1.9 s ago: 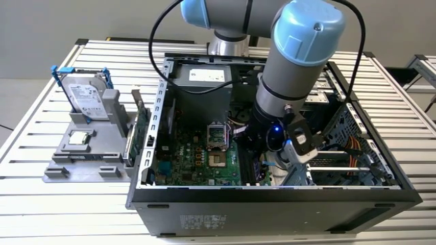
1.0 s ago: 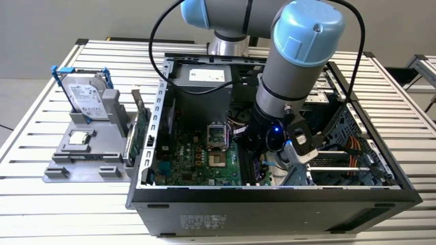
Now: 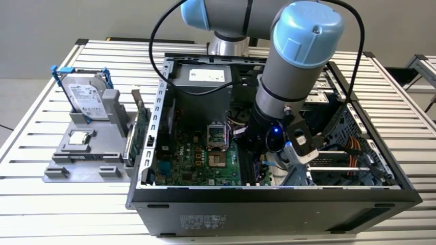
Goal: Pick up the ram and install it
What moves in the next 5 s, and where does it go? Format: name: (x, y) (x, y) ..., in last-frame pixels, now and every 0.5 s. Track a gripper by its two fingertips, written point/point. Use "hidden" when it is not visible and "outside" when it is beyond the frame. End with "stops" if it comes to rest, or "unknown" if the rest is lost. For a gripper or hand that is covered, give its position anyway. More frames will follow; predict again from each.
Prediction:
gripper: (255, 157)/(255, 157) (255, 158)/(255, 158) (255, 158)/(255, 158) (255, 158)/(255, 158) (261, 157)/(249, 156) (274, 155)/(237, 153) (277, 151)/(239, 149) (279, 146)/(240, 144) (259, 147)/(259, 147) stops

